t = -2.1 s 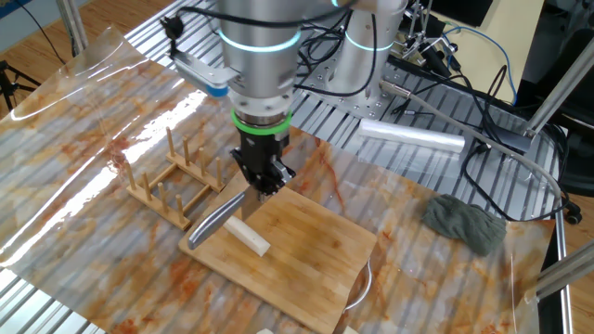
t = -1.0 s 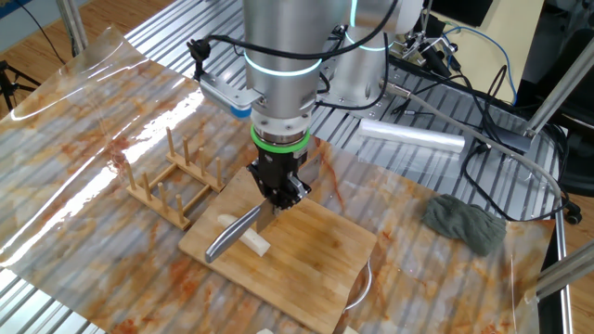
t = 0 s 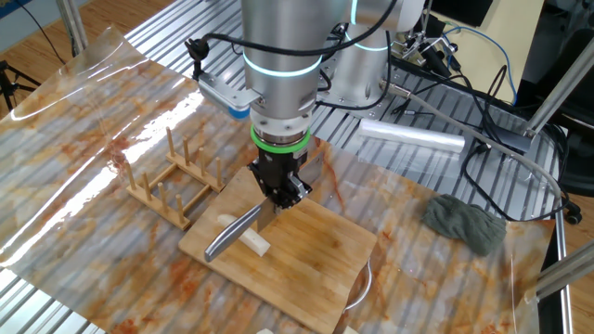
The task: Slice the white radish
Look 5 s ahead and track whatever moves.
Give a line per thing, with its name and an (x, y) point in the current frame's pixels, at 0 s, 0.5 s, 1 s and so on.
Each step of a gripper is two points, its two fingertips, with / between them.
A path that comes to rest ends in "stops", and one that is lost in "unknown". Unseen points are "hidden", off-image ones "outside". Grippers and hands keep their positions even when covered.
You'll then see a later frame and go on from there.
steel cleaver: (266, 210) (269, 216) (273, 224) (277, 232) (280, 241) (279, 244) (279, 242) (275, 231) (265, 223) (261, 227) (260, 230)
gripper: (279, 211)/(279, 211) (279, 211)/(279, 210) (279, 212)/(279, 212) (288, 229)/(287, 229) (289, 239)/(288, 239) (288, 243)/(287, 243) (288, 244)/(288, 244) (286, 231)/(286, 231) (274, 222)/(274, 222) (271, 225)/(271, 224) (270, 228)/(269, 227)

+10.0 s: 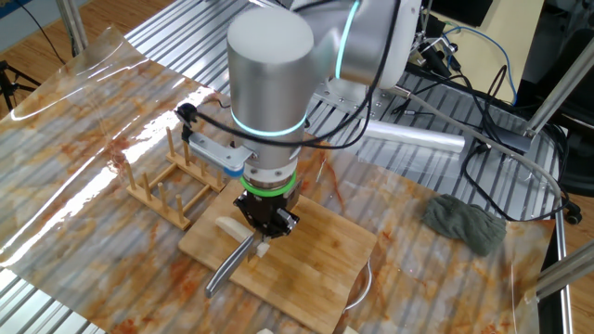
steel cleaver: (257, 240) (257, 240) (257, 239) (258, 238) (260, 240) (259, 240) (263, 240) (263, 239) (264, 234) (262, 229) (260, 227)
gripper: (266, 239)/(266, 239) (267, 238)/(267, 238) (268, 235)/(268, 235) (269, 238)/(268, 238) (269, 239)/(268, 238) (270, 239)/(270, 239) (272, 237)/(271, 236) (274, 233)/(273, 233) (274, 229)/(273, 228) (272, 224)/(271, 224) (266, 224)/(266, 223)

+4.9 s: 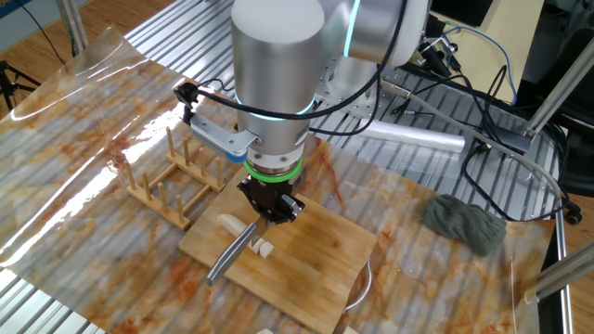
gripper: (270, 224)/(269, 223) (265, 224)/(264, 224) (264, 224)/(264, 224) (264, 231)/(263, 231) (264, 232)/(263, 232) (264, 229)/(264, 229) (266, 235)/(266, 235) (267, 236)/(267, 236) (268, 234)/(268, 234) (269, 226)/(268, 225) (265, 220)/(265, 220)

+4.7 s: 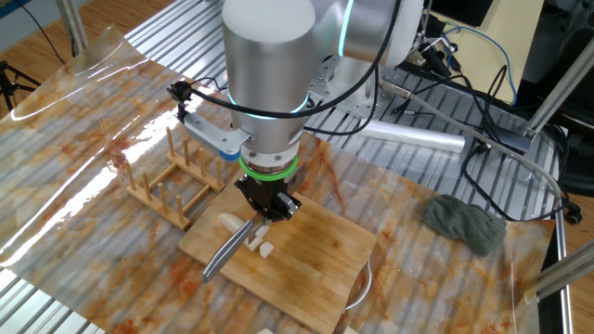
steel cleaver: (257, 224) (254, 222) (252, 223) (252, 225) (252, 226) (252, 226) (252, 225) (252, 227) (252, 233) (255, 235) (260, 235)
gripper: (268, 222)/(268, 222) (263, 220)/(263, 220) (262, 220)/(262, 220) (262, 221)/(262, 220) (262, 228)/(262, 228) (262, 228)/(262, 228) (262, 225)/(262, 225) (263, 229)/(263, 229) (264, 232)/(264, 232) (269, 232)/(268, 232) (272, 234)/(271, 234)

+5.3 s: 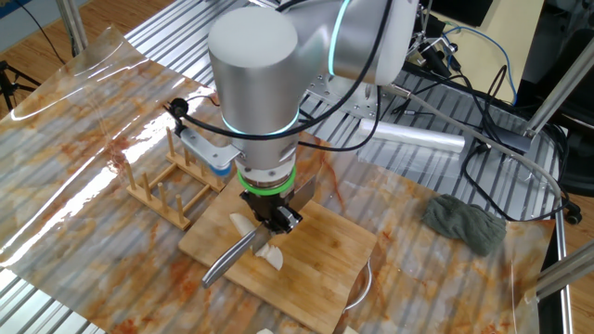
steel cleaver: (263, 234) (261, 236) (260, 236) (263, 238) (263, 235) (262, 228) (257, 220) (256, 222) (255, 225) (255, 229) (254, 232)
gripper: (274, 233)/(273, 233) (272, 233)/(272, 233) (270, 233)/(269, 232) (271, 236)/(271, 235) (274, 235)/(274, 234) (274, 225)/(274, 224) (267, 217)/(267, 217) (267, 218)/(266, 218) (266, 221)/(266, 221) (266, 229)/(265, 229) (266, 228)/(266, 228)

